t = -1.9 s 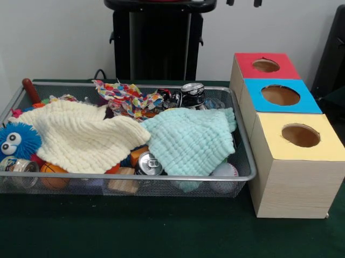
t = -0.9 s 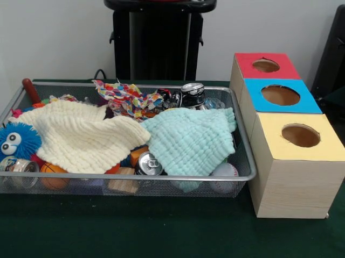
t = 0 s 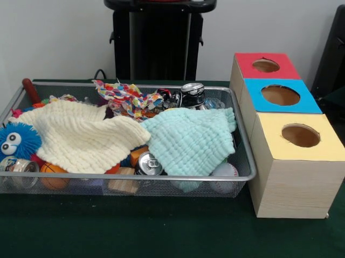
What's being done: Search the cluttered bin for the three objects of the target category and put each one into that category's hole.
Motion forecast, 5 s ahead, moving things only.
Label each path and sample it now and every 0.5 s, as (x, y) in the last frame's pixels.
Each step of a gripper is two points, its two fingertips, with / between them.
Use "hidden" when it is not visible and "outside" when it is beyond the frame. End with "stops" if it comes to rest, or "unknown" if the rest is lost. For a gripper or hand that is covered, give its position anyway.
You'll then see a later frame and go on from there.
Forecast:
gripper: (124, 3)/(108, 0) (99, 16)/(83, 13) (106, 41)/(89, 38) (116, 53)/(98, 51) (116, 59)/(96, 57) (123, 63)/(103, 62) (132, 81)/(112, 80) (138, 97)/(120, 98) (139, 107)/(121, 108) (142, 111)/(124, 111) (141, 108)/(124, 109)

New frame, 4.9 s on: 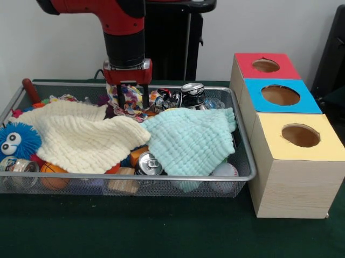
crumpled polka-dot paper: (130, 99) (129, 99) (128, 98) (130, 92) (129, 94) (128, 97) (127, 90) (126, 67) (139, 47) (181, 37) (241, 33)
gripper: (141, 108)/(124, 109) (140, 108)/(123, 109) (139, 104)/(122, 104) (138, 96)/(121, 96) (128, 95)/(128, 95) (126, 96)/(126, 96) (128, 90)/(128, 90) (123, 54)/(123, 54) (138, 31)/(138, 31) (180, 20)/(180, 20) (244, 18)/(244, 18)

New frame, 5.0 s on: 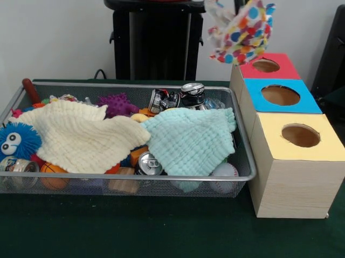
crumpled polka-dot paper: (241, 33) (280, 37) (282, 58) (263, 76) (256, 88) (260, 92) (286, 97) (292, 108) (288, 114) (286, 115) (295, 115)
gripper: (240, 18)/(240, 18) (285, 22)/(285, 22) (287, 42)/(287, 42) (267, 63)/(267, 63) (257, 77)/(257, 77) (262, 84)/(262, 84) (291, 85)/(291, 85) (305, 91)/(305, 91) (285, 108)/(285, 108) (277, 112)/(277, 112) (291, 108)/(291, 108)

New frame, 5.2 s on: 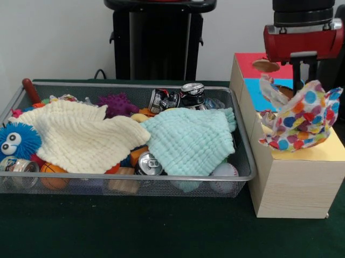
crumpled polka-dot paper: (300, 116) (306, 107) (305, 92) (307, 87) (311, 96) (302, 105) (287, 111) (284, 116) (293, 134) (297, 138) (299, 138)
gripper: (300, 103)/(300, 103) (311, 91)/(311, 91) (307, 79)/(307, 79) (308, 71)/(308, 71) (316, 90)/(316, 90) (299, 104)/(299, 104) (276, 115)/(276, 115) (276, 126)/(276, 126) (287, 141)/(287, 141) (290, 148)/(290, 148) (291, 148)/(291, 148)

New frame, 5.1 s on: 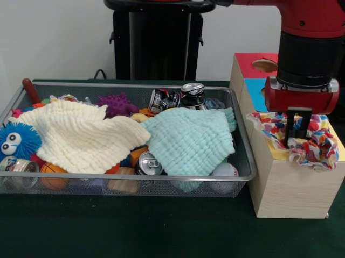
crumpled polka-dot paper: (299, 138) (294, 130) (296, 125) (298, 126) (298, 131) (298, 135) (300, 135) (300, 131) (301, 121) (302, 118) (306, 124)
wooden sorting box with three holes: (286, 137) (286, 137) (286, 137) (286, 137) (285, 137) (284, 137) (285, 137) (285, 135) (286, 130) (287, 131) (287, 137)
gripper: (291, 148)/(291, 148) (288, 138)/(288, 138) (291, 133)/(291, 133) (291, 136)/(291, 136) (290, 150)/(290, 150) (296, 155)/(287, 155) (304, 155)/(285, 155) (304, 153)/(285, 153) (305, 142)/(286, 142) (302, 136)/(290, 136) (303, 128)/(303, 128)

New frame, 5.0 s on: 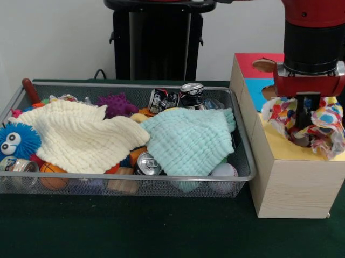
crumpled polka-dot paper: (306, 124) (302, 118) (297, 113) (291, 108) (303, 109) (315, 114) (315, 120) (292, 133) (288, 137) (297, 140) (304, 143)
gripper: (303, 128)/(303, 128) (301, 123)/(301, 123) (289, 117)/(289, 117) (282, 109)/(282, 109) (302, 109)/(302, 109) (329, 113)/(329, 113) (323, 115)/(323, 115) (288, 127)/(288, 127) (281, 139)/(281, 139) (295, 148)/(295, 148) (306, 151)/(306, 151)

